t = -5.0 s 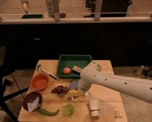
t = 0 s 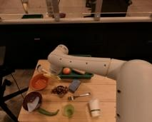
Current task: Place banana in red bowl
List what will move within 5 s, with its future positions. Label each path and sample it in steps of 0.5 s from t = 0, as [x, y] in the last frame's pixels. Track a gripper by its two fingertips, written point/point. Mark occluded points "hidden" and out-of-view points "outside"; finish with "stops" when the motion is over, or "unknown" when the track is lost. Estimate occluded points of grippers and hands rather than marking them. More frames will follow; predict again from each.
yellow banana: [52, 77] [51, 77] [50, 78] [48, 78] [47, 79] [46, 80] [45, 80] [44, 81] [42, 81] [41, 82] [40, 83]
robot's right gripper: [54, 76]/[55, 75] [51, 77]/[52, 76] [48, 78]/[48, 77] [45, 79]/[46, 78] [43, 80]/[44, 79] [42, 81]/[42, 79] [41, 81]/[42, 80] stops

